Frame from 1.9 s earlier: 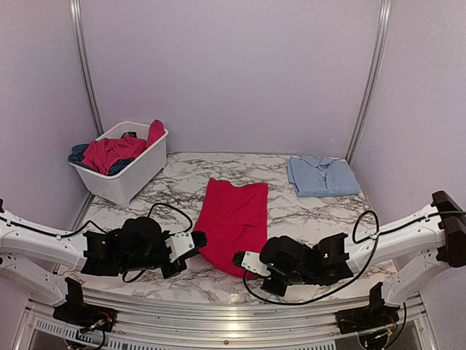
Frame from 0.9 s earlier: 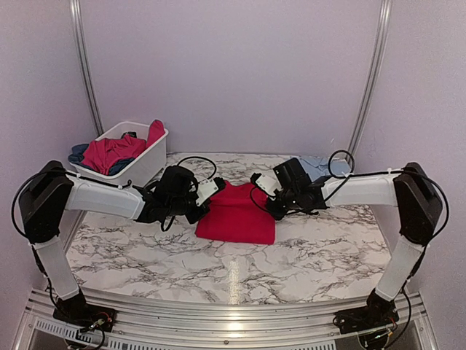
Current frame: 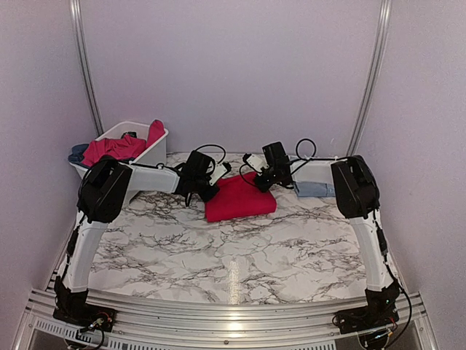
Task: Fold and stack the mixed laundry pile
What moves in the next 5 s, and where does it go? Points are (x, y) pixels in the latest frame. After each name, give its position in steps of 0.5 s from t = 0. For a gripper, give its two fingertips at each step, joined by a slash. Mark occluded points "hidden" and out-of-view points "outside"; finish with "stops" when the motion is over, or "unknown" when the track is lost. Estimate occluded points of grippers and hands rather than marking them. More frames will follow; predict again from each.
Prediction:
red T-shirt: (239, 198) (235, 228) (227, 243) (224, 240) (224, 240) (224, 240) (224, 240) (222, 245) (219, 253) (217, 259) (217, 259)
robot's left gripper: (213, 187)/(213, 187) (207, 214)/(207, 214) (198, 217)/(198, 217) (193, 215)/(195, 219) (169, 162)/(195, 174) (199, 211)/(217, 216) (205, 213)/(220, 212) (195, 198)/(214, 196) (200, 240)/(221, 250) (232, 240)/(245, 255) (253, 263)/(260, 273)
robot's right gripper: (257, 181)/(257, 181) (260, 209)/(260, 209) (258, 213)/(258, 213) (251, 215)/(253, 214) (267, 175)/(289, 166) (239, 213)/(251, 209) (237, 214)/(245, 217) (251, 225)/(259, 230) (248, 238)/(255, 239) (265, 229)/(273, 231) (272, 229)/(281, 232)

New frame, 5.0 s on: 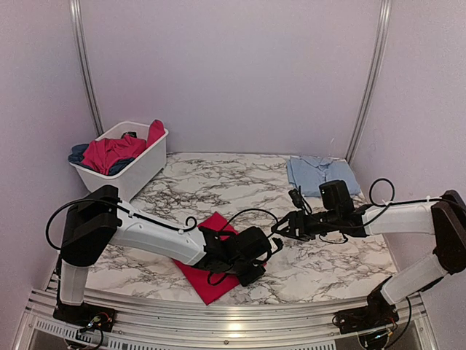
red T-shirt: (217, 259) (218, 259) (220, 260) (220, 261) (220, 261) (220, 262) (234, 248) (284, 209) (302, 198) (261, 216) (231, 239)
robot's left gripper: (253, 264)/(260, 274) (255, 268)/(255, 268) (255, 265)/(255, 265) (254, 263)/(255, 264) (253, 263)/(253, 264) (253, 268)/(253, 268) (247, 257)/(254, 271) (216, 220)/(237, 244) (197, 215)/(220, 235) (169, 197)/(196, 210) (142, 185)/(170, 189)
robot's right gripper: (272, 229)/(281, 233) (269, 236)/(281, 242) (259, 243)/(269, 255) (260, 253)/(268, 271) (250, 248)/(253, 265) (241, 239)/(242, 251) (242, 230)/(242, 230) (288, 195)/(288, 195) (298, 167)/(298, 167) (232, 214)/(232, 213) (230, 267)/(230, 259)

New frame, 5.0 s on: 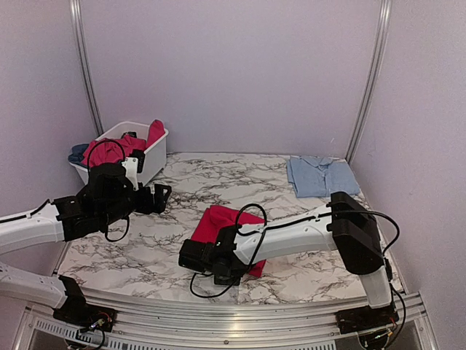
red T-shirt: (231, 240) (231, 240) (231, 240) (231, 240) (231, 240) (232, 240) (233, 247) (226, 258) (227, 259) stops
robot's left gripper: (143, 186)/(171, 190) (155, 200)/(182, 205) (158, 201)/(185, 206) (157, 199)/(184, 204) (162, 206)/(188, 212) (195, 241)/(216, 251) (197, 210)/(220, 215) (193, 223)/(217, 235) (191, 253)/(214, 261) (181, 206)/(207, 213) (186, 260)/(208, 270)
robot's right gripper: (230, 271)/(231, 259) (233, 204)/(246, 194) (231, 218)/(240, 215) (208, 226)/(208, 226) (211, 221)/(215, 220) (236, 231)/(240, 229) (223, 274)/(227, 272) (218, 221)/(224, 219) (233, 240)/(238, 238) (235, 249)/(240, 248) (227, 228)/(231, 227)

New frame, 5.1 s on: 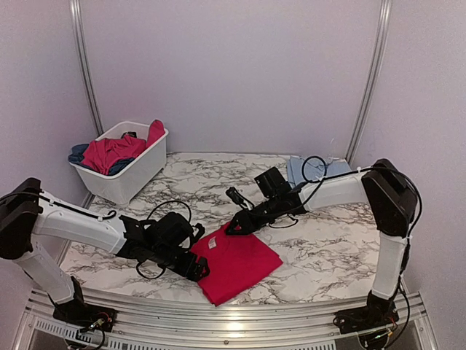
red T-shirt: (229, 262) (226, 260) (226, 260) (226, 260) (226, 260) (227, 258) (227, 257) (227, 257) (230, 247) (257, 207) (272, 187)
robot's left gripper: (186, 262)/(208, 272) (189, 229)/(212, 235) (215, 212)/(238, 234) (255, 279)/(257, 297) (262, 291)/(262, 298) (265, 283)/(265, 283) (265, 276)/(265, 276) (265, 274)/(265, 274) (261, 264)/(263, 272) (240, 237)/(257, 267) (233, 242)/(250, 271)
robot's right gripper: (227, 232)/(231, 231) (239, 248)/(244, 248) (261, 206)/(270, 206) (276, 243)/(285, 245) (275, 250)/(283, 254) (272, 256)/(282, 264) (259, 262)/(269, 275) (254, 253)/(259, 264) (251, 248)/(251, 248) (272, 193)/(272, 194) (284, 172)/(285, 172)

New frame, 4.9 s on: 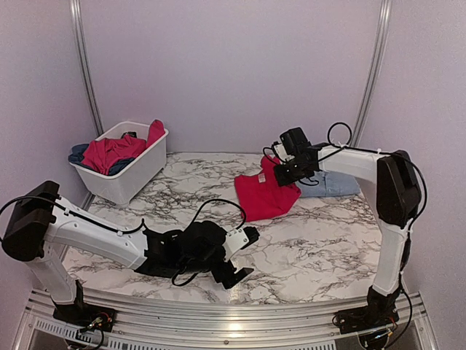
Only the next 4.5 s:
red T-shirt: (267, 192) (294, 166) (300, 155) (315, 167) (319, 166) (323, 170) stops
robot's left gripper: (235, 242)/(252, 271) (228, 244)/(245, 272) (229, 242)/(246, 271) (228, 241)/(245, 270) (229, 240)/(246, 269) (225, 236)/(243, 263) (211, 215)/(232, 236) (172, 158)/(199, 162) (146, 204)/(172, 204) (148, 202)/(173, 200)
robot's right gripper: (281, 178)/(282, 178) (301, 147)/(302, 147) (309, 135)/(310, 135) (325, 149)/(326, 149) (336, 152)/(336, 151) (335, 164)/(349, 159) (341, 148)/(363, 145) (306, 137)/(328, 136) (282, 191)/(303, 187) (285, 191)/(306, 189)

